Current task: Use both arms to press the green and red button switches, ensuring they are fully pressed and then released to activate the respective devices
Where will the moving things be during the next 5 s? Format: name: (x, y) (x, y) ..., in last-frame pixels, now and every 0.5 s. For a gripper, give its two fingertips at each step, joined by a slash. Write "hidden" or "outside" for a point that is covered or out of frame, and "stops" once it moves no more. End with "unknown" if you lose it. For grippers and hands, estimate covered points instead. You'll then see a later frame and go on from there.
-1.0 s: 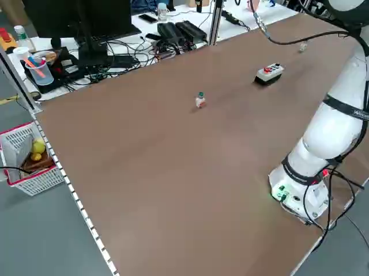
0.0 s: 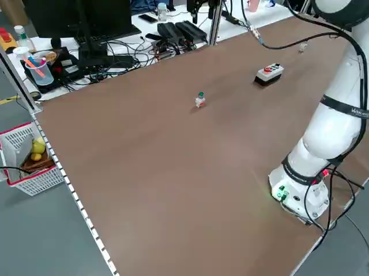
black robot gripper: (195, 23)/(210, 18) (196, 41)/(207, 38) (197, 60)/(204, 58) (199, 76)/(201, 76) (199, 84)/(202, 84) (200, 92)/(203, 92) (200, 94)/(203, 94) stops

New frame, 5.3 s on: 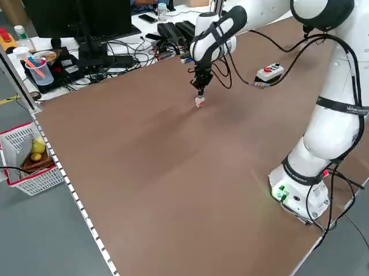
black robot gripper: (199, 95)/(202, 95) (199, 95)/(202, 95) (199, 95)/(202, 95) (199, 95)/(202, 95) (199, 94)/(202, 94) (199, 94)/(202, 93) (197, 80)/(202, 78) (193, 55)/(203, 51) (191, 24)/(207, 19) outside outside

